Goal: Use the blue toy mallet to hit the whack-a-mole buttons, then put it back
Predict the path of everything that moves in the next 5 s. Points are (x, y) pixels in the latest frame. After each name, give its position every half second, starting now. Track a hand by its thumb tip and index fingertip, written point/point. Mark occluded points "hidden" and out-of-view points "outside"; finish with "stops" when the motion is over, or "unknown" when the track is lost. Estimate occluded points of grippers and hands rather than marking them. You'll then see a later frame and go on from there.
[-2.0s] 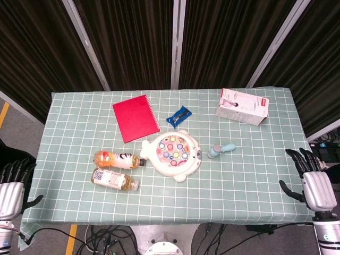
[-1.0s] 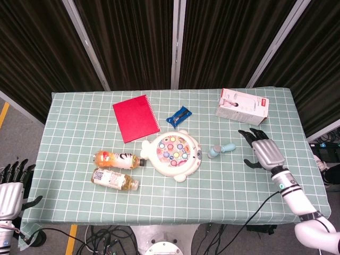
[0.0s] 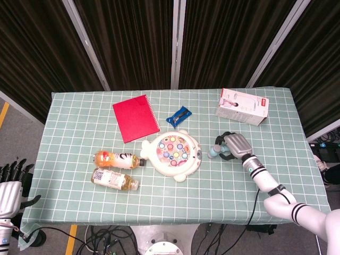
blue toy mallet: (220, 150) (220, 150) (220, 149) (222, 148) (222, 148) (200, 152) (192, 152) (188, 153) (182, 157) (186, 150) (181, 149)
left robot hand: (40, 196)/(33, 164) (40, 196)/(32, 164) (39, 196)/(32, 165) (39, 197)/(32, 166) (38, 198)/(31, 166) (38, 199)/(30, 167) stops
right robot hand: (220, 154)/(216, 144) (219, 153)/(216, 145) (219, 153)/(217, 145) (219, 151)/(219, 144) (219, 151)/(219, 143) (200, 154)/(198, 146) (192, 154)/(188, 147) (188, 155)/(184, 148) (182, 159)/(178, 152) (185, 152)/(181, 145) (180, 152)/(177, 145)

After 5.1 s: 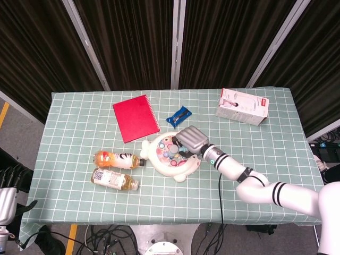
blue toy mallet: (180, 149) (175, 146) (171, 142) (172, 142) (176, 143) (182, 139) (186, 142) (182, 135) (181, 134) (199, 138) (221, 148)
right robot hand: (180, 152)/(176, 145) (175, 149)/(171, 142) (171, 144)/(167, 137) (172, 144)/(168, 137) (176, 145)/(172, 138) (181, 142)/(178, 134) (185, 145)/(181, 137) (181, 138)/(178, 130) (180, 137)/(177, 129) (198, 141)/(195, 133) (219, 151)/(217, 143)

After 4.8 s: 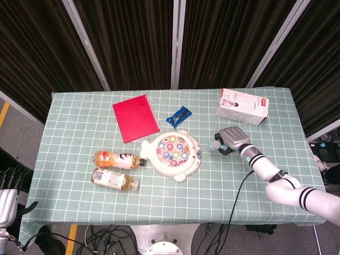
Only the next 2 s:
right robot hand: (219, 149)/(217, 141) (219, 154)/(215, 146) (218, 156)/(214, 148) (222, 157)/(215, 142) (236, 152)/(229, 128)

